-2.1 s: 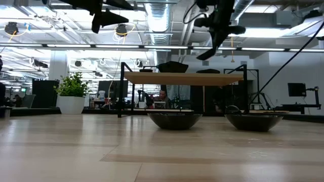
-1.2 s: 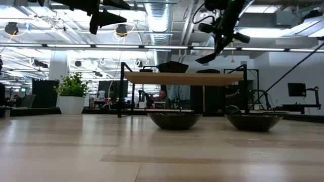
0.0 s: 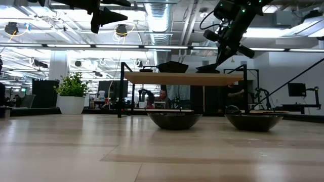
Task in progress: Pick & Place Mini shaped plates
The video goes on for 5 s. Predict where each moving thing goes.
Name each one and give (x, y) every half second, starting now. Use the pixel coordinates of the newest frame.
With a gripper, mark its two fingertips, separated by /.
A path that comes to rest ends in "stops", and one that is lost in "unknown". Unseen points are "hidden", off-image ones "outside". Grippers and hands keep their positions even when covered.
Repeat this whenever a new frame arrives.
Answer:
robot's left gripper: (128, 18)/(130, 6) (128, 17)/(130, 5) (129, 15)/(130, 2) (130, 14)/(130, 0) (136, 35)/(137, 19) (143, 63)/(146, 47) (155, 74)/(160, 57) (148, 99)/(159, 83) (146, 102)/(158, 87) (156, 112)/(170, 100) (148, 120)/(163, 109)
robot's right gripper: (216, 65)/(216, 65) (216, 63)/(220, 65) (221, 42)/(224, 45) (249, 41)/(250, 45) (279, 59)/(281, 63) (278, 24)/(278, 29) outside outside outside outside outside

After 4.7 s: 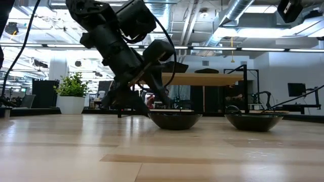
black mini plate: (175, 121) (175, 121) (175, 121) (175, 116) (178, 95) (192, 19) (195, 4) (193, 6) (192, 9) stops
robot's left gripper: (151, 118)/(165, 106) (151, 125)/(167, 114) (151, 127)/(163, 120) (156, 122)/(157, 121) (164, 95)/(164, 95) (188, 17)/(188, 17) (191, 8)/(191, 7) (187, 13)/(187, 13) (182, 11)/(182, 11) stops

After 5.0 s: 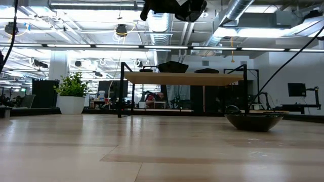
black mini plate: (191, 10) (190, 11) (191, 11) (192, 10) (192, 10) (194, 11) (200, 21) (204, 34) (205, 41) (205, 55) (205, 65)
robot's left gripper: (182, 11)/(182, 11) (182, 11)/(182, 11) (182, 10)/(182, 10) (182, 10)/(182, 10) (182, 10)/(182, 10) (183, 8)/(185, 6) outside outside outside outside outside
robot's right gripper: outside outside (199, 5)/(201, 6) (199, 5)/(201, 6) (200, 6)/(200, 6) (200, 6)/(200, 6) (207, 18)/(207, 18) (212, 32)/(212, 32) (212, 41)/(212, 41) (212, 60)/(212, 60) (211, 65)/(211, 65)

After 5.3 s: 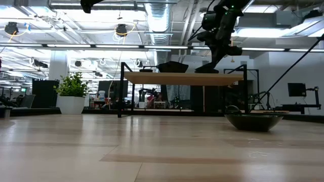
robot's left gripper: outside outside outside outside outside (125, 4)/outside outside stops
robot's right gripper: (213, 66)/(213, 66) (213, 67)/(213, 67) (212, 66)/(215, 67) (221, 59)/(223, 59) (231, 22)/(231, 22) (262, 1)/(263, 1) (265, 68)/(267, 72) (258, 98)/(263, 103) (258, 114)/(263, 118) (258, 121)/(262, 124) (260, 123)/(262, 125)

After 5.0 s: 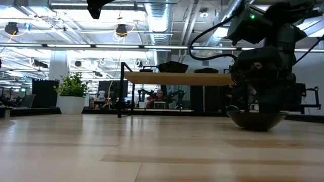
black mini plate: (256, 121) (239, 107) (220, 44) (207, 35) (206, 54) (207, 58) (204, 61) (204, 63) (204, 65) (205, 66) (206, 70)
robot's right gripper: (260, 123)/(262, 125) (250, 109)/(250, 109) (218, 23)/(218, 23) (214, 35)/(214, 35) (212, 58)/(212, 58) (214, 57)/(214, 57) (213, 63)/(213, 63) (212, 64)/(212, 64) (212, 64)/(212, 64) (213, 64)/(213, 65) (214, 64)/(215, 65)

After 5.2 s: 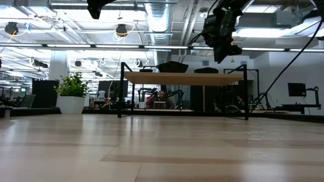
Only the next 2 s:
robot's left gripper: outside outside outside (88, 4)/outside (84, 23)/(78, 11)
robot's right gripper: (215, 63)/(218, 64) (218, 16)/(218, 19) outside (257, 23)/(257, 24) (249, 46)/(249, 47)

